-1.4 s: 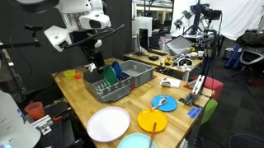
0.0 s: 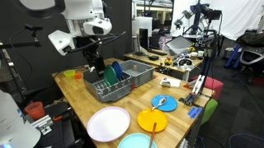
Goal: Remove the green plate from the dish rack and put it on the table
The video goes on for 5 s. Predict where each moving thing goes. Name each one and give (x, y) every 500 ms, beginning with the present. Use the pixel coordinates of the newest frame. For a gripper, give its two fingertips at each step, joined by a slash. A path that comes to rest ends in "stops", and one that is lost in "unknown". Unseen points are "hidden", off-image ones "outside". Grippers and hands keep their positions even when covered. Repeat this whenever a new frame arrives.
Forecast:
gripper: (102, 76)/(93, 67) (109, 89)/(101, 80) (112, 89)/(104, 81) (112, 90)/(104, 81) (111, 88)/(102, 82) (112, 80)/(101, 78) (112, 80)/(101, 78) (113, 68)/(101, 70) (112, 63)/(101, 66) (112, 63)/(101, 66) (111, 58)/(100, 63)

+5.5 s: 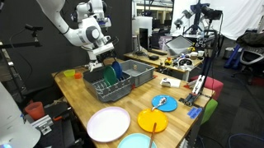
green plate: (110, 76) (110, 76) (110, 76) (110, 76) (110, 76) (110, 76) (110, 76) (110, 74) (114, 70) (114, 66) (112, 63)
gripper: (115, 61)/(106, 66) (118, 64)/(109, 68) (120, 65)/(111, 70) (119, 67)/(112, 71) (116, 71)/(114, 72) (115, 71)/(114, 71) (115, 70)/(114, 71) (115, 68)/(114, 69) (118, 63)/(116, 64) (120, 62)/(118, 63) (112, 62)/(110, 63)

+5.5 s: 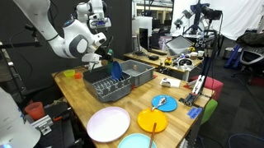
green plate: (111, 61) (117, 61) (116, 59) (112, 58) (111, 53) (117, 53) (123, 53) (124, 57) (129, 64) (133, 72) (137, 79)
gripper: (112, 61)/(111, 61) (120, 63)/(119, 62) (120, 63)/(118, 62) (114, 62)/(113, 61) (110, 55)/(109, 54) (120, 59)/(119, 58) (119, 59)/(118, 58) (116, 62)/(116, 60) (121, 71)/(121, 69) (125, 77)/(125, 75) (128, 84)/(129, 82)

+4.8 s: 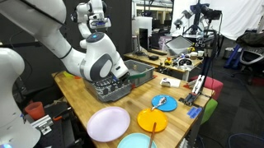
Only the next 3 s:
green plate: (135, 76) (139, 84) (138, 92) (138, 94) (139, 95) (139, 97) (139, 97)
gripper: (126, 81)/(127, 79) (131, 87)/(132, 85) (131, 95)/(131, 93) (131, 96)/(132, 94) (132, 100)/(134, 96) (131, 102)/(134, 93) (130, 101)/(133, 91)

